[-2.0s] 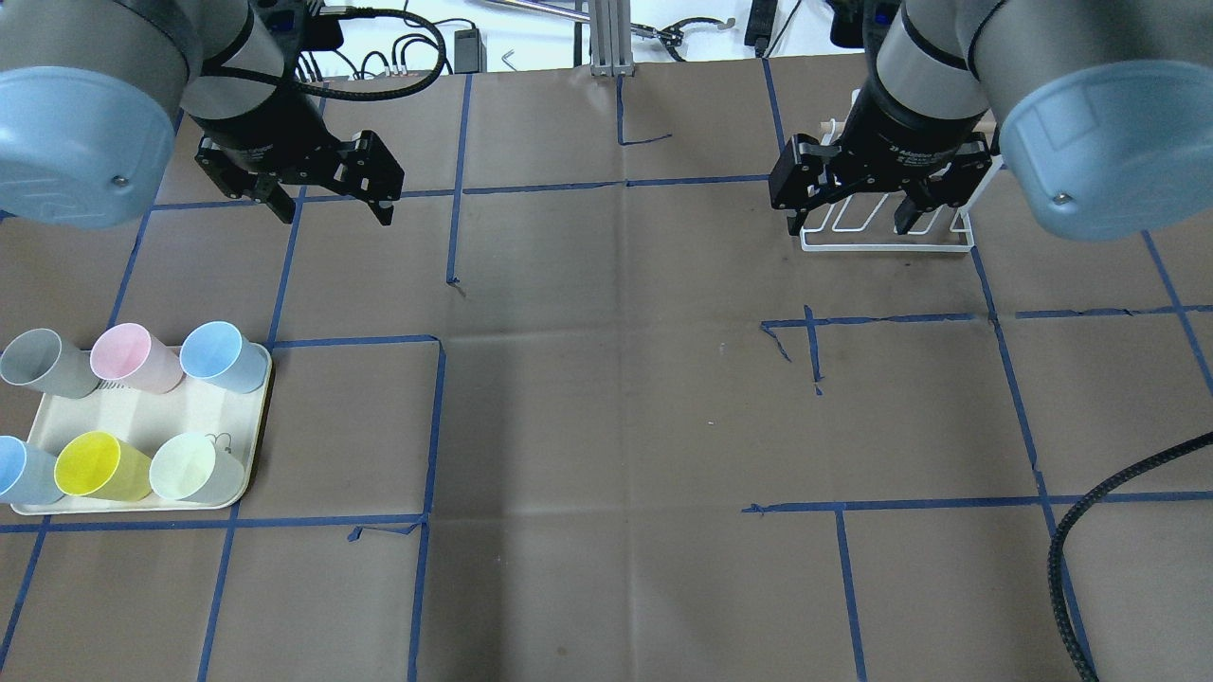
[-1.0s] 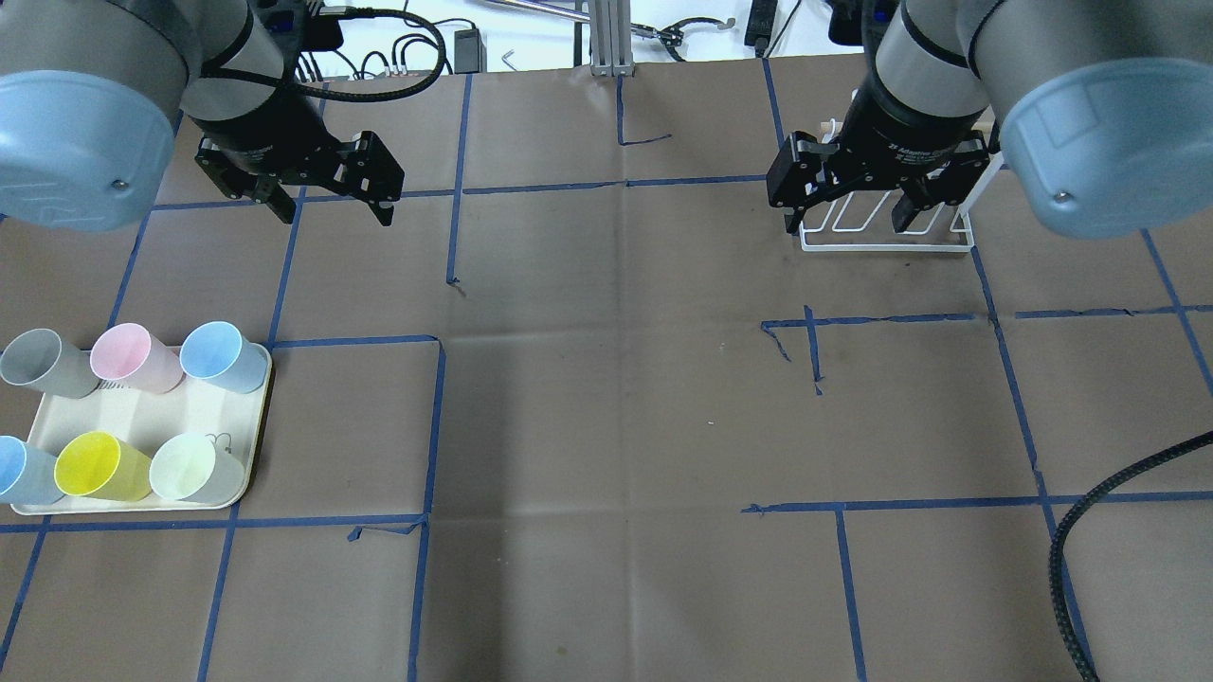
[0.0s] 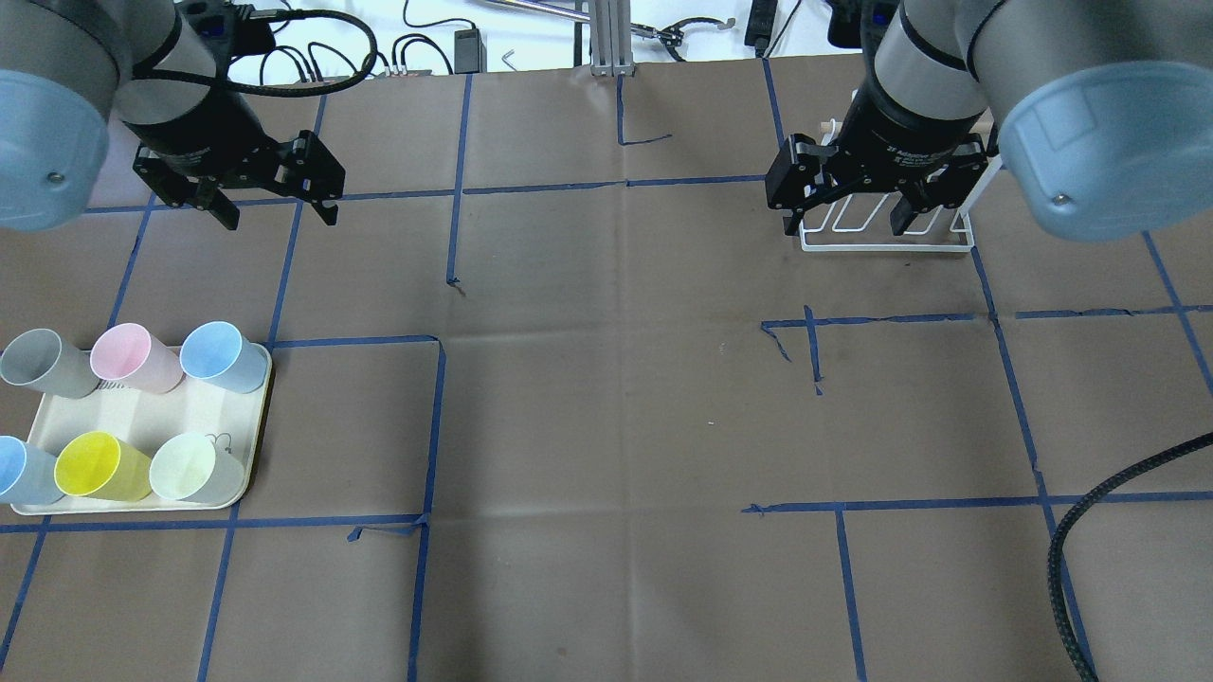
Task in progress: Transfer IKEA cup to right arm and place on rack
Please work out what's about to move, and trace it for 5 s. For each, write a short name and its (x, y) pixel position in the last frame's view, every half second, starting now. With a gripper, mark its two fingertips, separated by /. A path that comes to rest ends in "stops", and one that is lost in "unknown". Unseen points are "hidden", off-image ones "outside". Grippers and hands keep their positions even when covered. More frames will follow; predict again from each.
light blue cup: (224, 356) (224, 356) (224, 356) (224, 356) (224, 356) (224, 356) (224, 356) (207, 347) (184, 335) (162, 323) (118, 247)
robot's left gripper: (239, 222)/(329, 217) (108, 235)/(198, 225) (112, 280)/(197, 274) (156, 305)/(231, 307) (196, 331)/(263, 337) (197, 345)/(262, 349) (189, 347)/(255, 346) (202, 349)/(258, 348) (228, 350)/(236, 350) (189, 317)/(191, 316) (140, 233)/(143, 233)
robot's right gripper: (790, 228)/(888, 229) (790, 227)/(887, 229) (790, 227)/(887, 229) (789, 228)/(887, 230) (790, 228)/(887, 229) (789, 229)/(886, 230) (788, 232)/(885, 234) (780, 198)/(873, 207) (769, 103)/(851, 142) (745, 83)/(817, 133) (663, 98)/(725, 156)

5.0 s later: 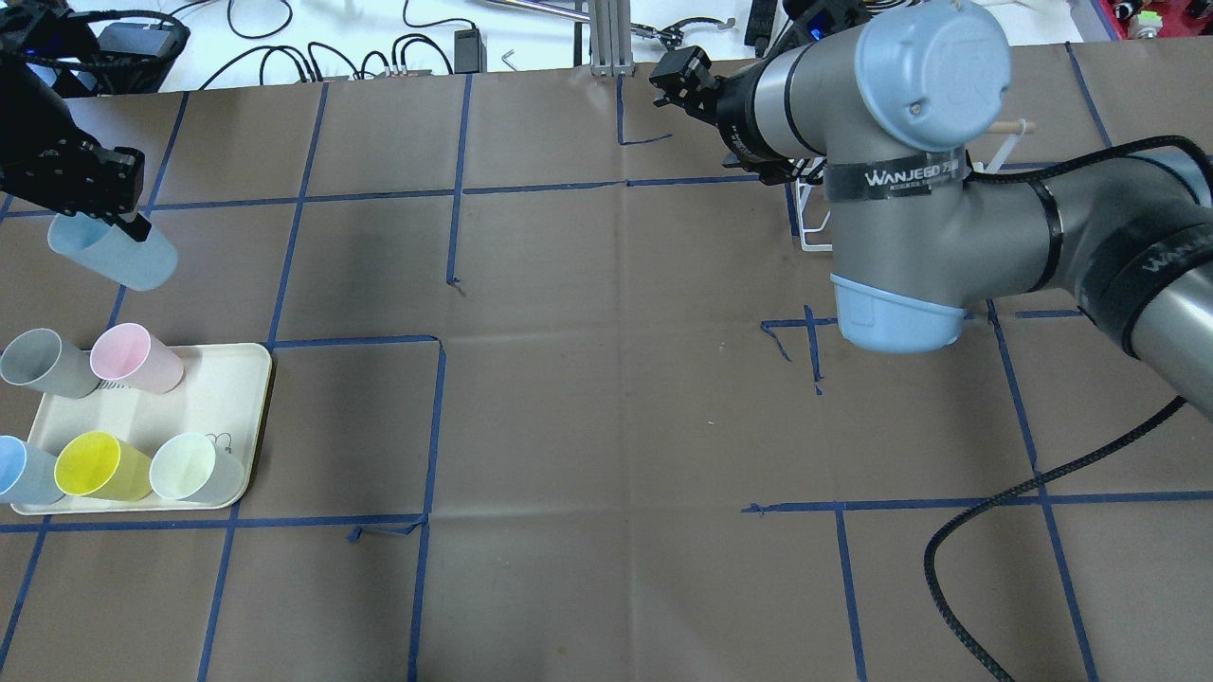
light blue cup: (114, 250) (222, 169) (333, 99) (407, 68) (452, 72) (519, 111) (555, 139) (562, 145) stops
robot's left gripper: (139, 236)/(141, 236) (237, 153)/(239, 153) (347, 83)/(349, 83) (422, 63)/(423, 63) (509, 109)/(511, 110) (546, 142)/(547, 143) (559, 164)/(561, 165) (569, 171)/(571, 173) stops
robot's right gripper: (664, 100)/(726, 157) (651, 89)/(699, 157) (642, 156)/(685, 216) (651, 136)/(670, 210) (664, 127)/(661, 204) (661, 129)/(657, 206) (630, 139)/(630, 217) (604, 131)/(606, 210) (594, 110)/(596, 191) (582, 101)/(584, 181) (575, 100)/(577, 178)

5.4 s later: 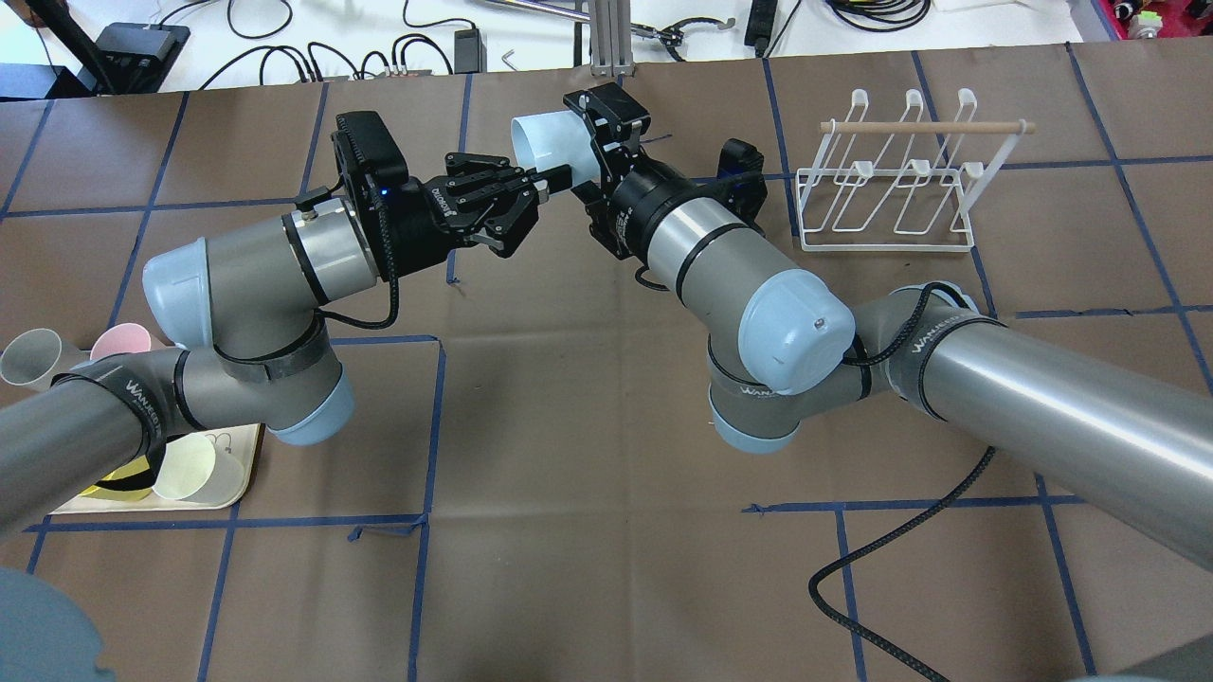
light blue cup: (563, 146) (563, 146) (563, 144) (571, 135) (580, 126) (588, 117) (651, 81) (709, 77) (768, 72) (841, 54) (869, 44)
robot's left gripper: (570, 171)/(571, 172) (570, 170)/(571, 172) (569, 168)/(570, 170) (560, 154)/(572, 167) (511, 132)/(555, 178) (431, 114)/(476, 154) (395, 80)/(446, 104) (378, 75)/(444, 80) (333, 156)/(412, 160) (284, 228)/(376, 227) (239, 239)/(332, 234)
robot's right gripper: (574, 99)/(576, 177) (572, 97)/(574, 173) (569, 103)/(571, 163) (568, 105)/(570, 164) (570, 104)/(571, 163) (615, 59)/(613, 120) (667, 34)/(682, 88) (704, 39)/(737, 78) (763, 39)/(808, 62) (836, 18)/(891, 24) (846, 26)/(901, 26)

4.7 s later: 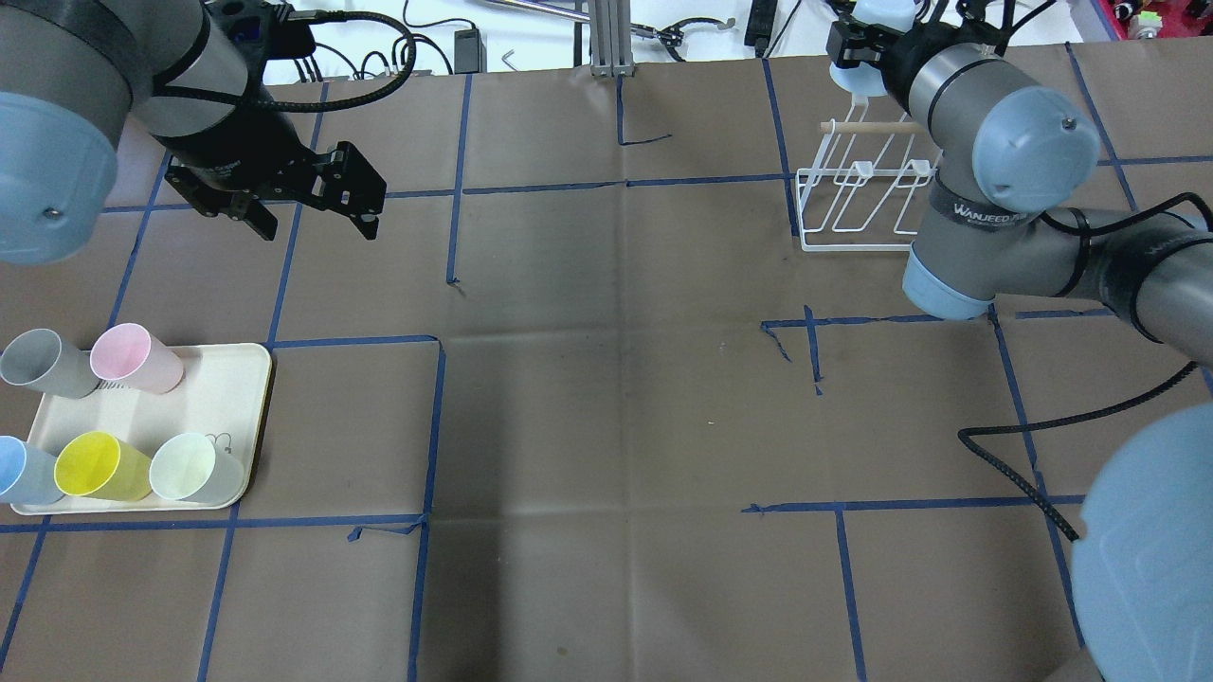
light blue cup: (870, 47) (868, 42) (869, 49) (870, 60) (866, 78) (861, 95) (857, 108) (853, 122) stops
off-white cup: (197, 468) (197, 468) (197, 468) (197, 468) (197, 468) (197, 468) (197, 468) (197, 468) (196, 468) (185, 462) (160, 391)
robot's left gripper: (274, 233)/(367, 232) (198, 248)/(289, 242) (107, 321)/(198, 321) (77, 421)/(164, 420) (102, 443)/(184, 441) (157, 462)/(231, 461) (176, 469)/(247, 468) (182, 469)/(251, 469) (191, 472)/(236, 472) (210, 471)/(213, 471) (166, 421)/(167, 421)
robot's right gripper: (846, 25)/(901, 27) (845, 21)/(899, 21) (848, 30)/(899, 31) (847, 50)/(897, 51) (844, 62)/(894, 63) (837, 65)/(904, 70) (840, 47)/(909, 52) outside/(899, 0) outside/(874, 24) (745, 7)/(797, 65) (730, 20)/(758, 93)

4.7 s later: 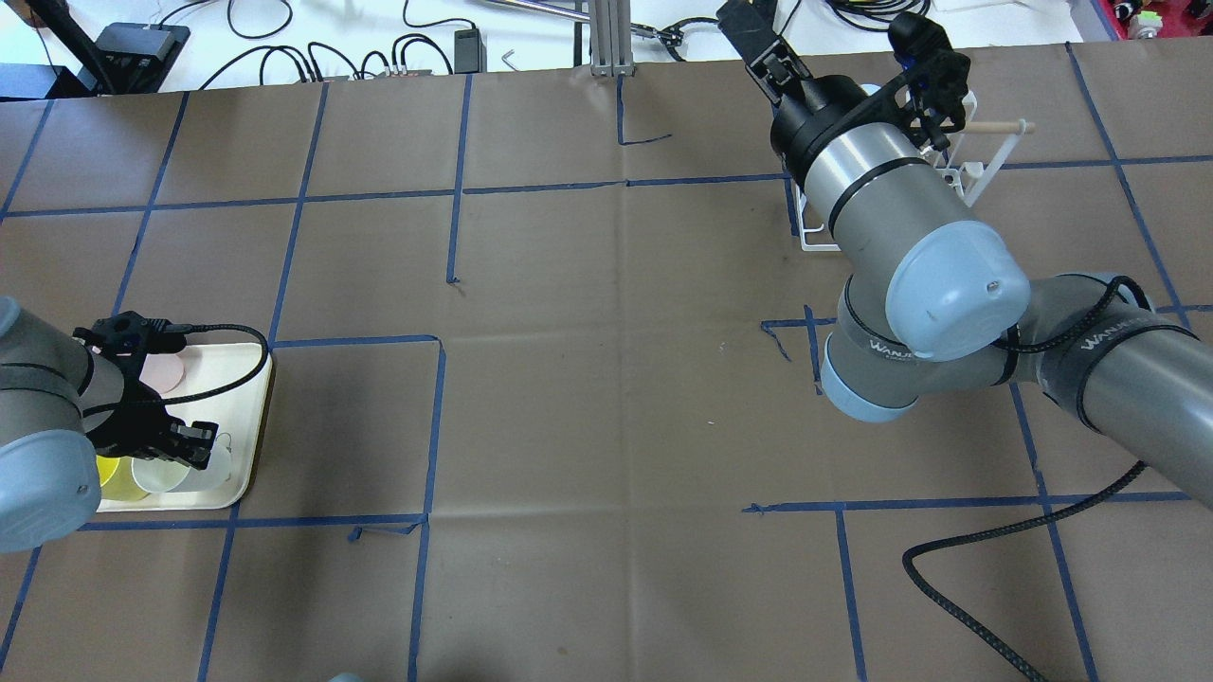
off-white cup: (180, 458) (147, 347) (113, 236) (199, 125) (307, 38) (401, 51) (490, 101) (529, 123) (550, 137) stops
robot's left gripper: (202, 460)/(203, 460) (130, 377)/(132, 377) (97, 229)/(99, 229) (198, 116)/(200, 116) (297, 22)/(298, 22) (427, 26)/(427, 27) (502, 127)/(503, 128) (530, 158)/(531, 159) (549, 173)/(550, 175) stops
robot's right gripper: (731, 8)/(776, 71) (730, 25)/(748, 103) (731, 23)/(728, 112) (736, 16)/(727, 106) (736, 15)/(727, 106) (735, 17)/(727, 107) (736, 15)/(727, 105) (719, 44)/(715, 134) (672, 60)/(672, 152) (660, 84)/(661, 179) (622, 97)/(629, 194)

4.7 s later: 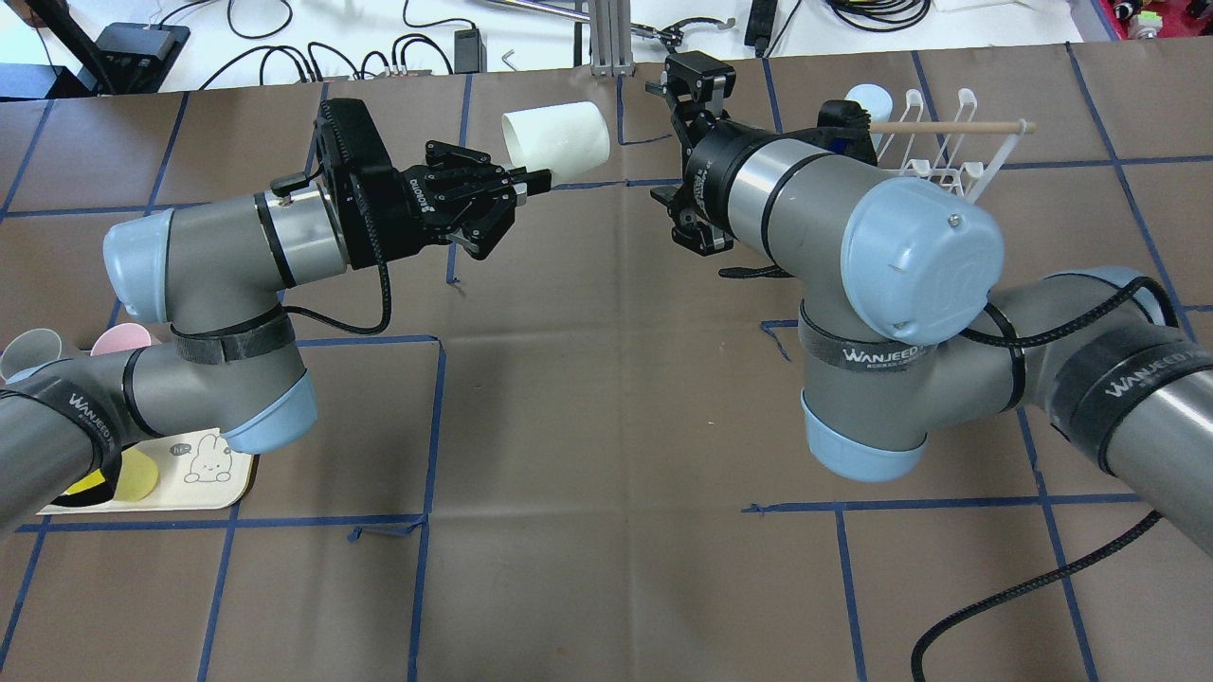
off-white cup: (555, 140) (555, 140) (555, 140) (555, 140) (555, 140) (555, 140) (553, 138) (552, 138) (553, 137) (572, 129) (649, 94)
robot's left gripper: (549, 175)/(550, 176) (550, 175)/(551, 177) (550, 175)/(551, 177) (550, 175)/(551, 177) (550, 175)/(551, 176) (549, 174)/(551, 176) (550, 174)/(551, 175) (547, 166)/(552, 174) (523, 146)/(555, 196) (453, 125)/(494, 179) (388, 112)/(429, 157)
robot's right gripper: (656, 90)/(658, 186) (601, 97)/(609, 194) (573, 98)/(584, 193) (564, 84)/(575, 177) (564, 85)/(575, 176) (564, 88)/(575, 174) (562, 96)/(571, 166) (560, 99)/(569, 164) (560, 97)/(569, 162) (572, 90)/(580, 155) (651, 48)/(664, 111)

